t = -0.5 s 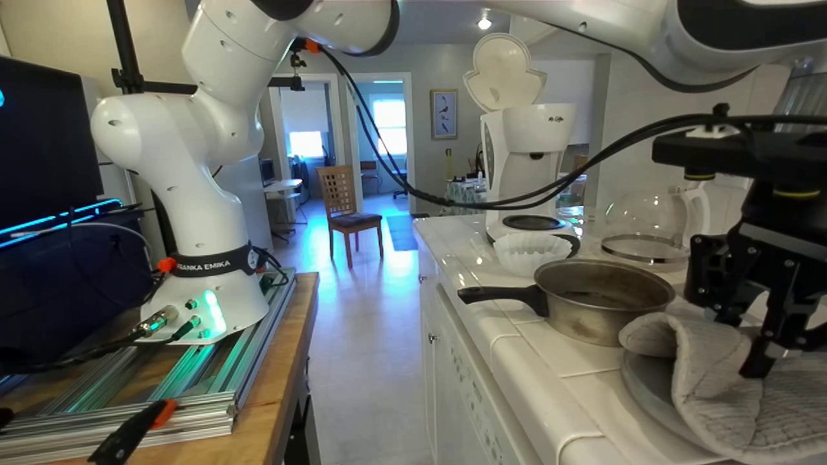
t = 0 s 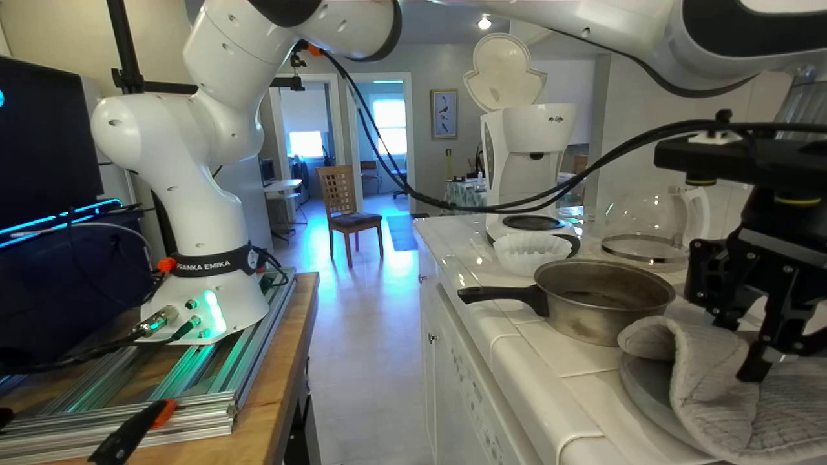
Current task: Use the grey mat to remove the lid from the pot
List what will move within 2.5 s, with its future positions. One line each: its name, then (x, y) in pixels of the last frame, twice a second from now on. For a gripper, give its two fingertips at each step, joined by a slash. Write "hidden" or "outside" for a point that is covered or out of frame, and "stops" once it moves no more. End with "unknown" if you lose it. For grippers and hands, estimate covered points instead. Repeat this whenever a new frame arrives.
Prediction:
gripper: (745, 380)/(713, 359) (740, 387)/(709, 365) (741, 386)/(708, 364) (781, 391)/(696, 338) (822, 363)/(709, 308) (814, 275)/(707, 245)

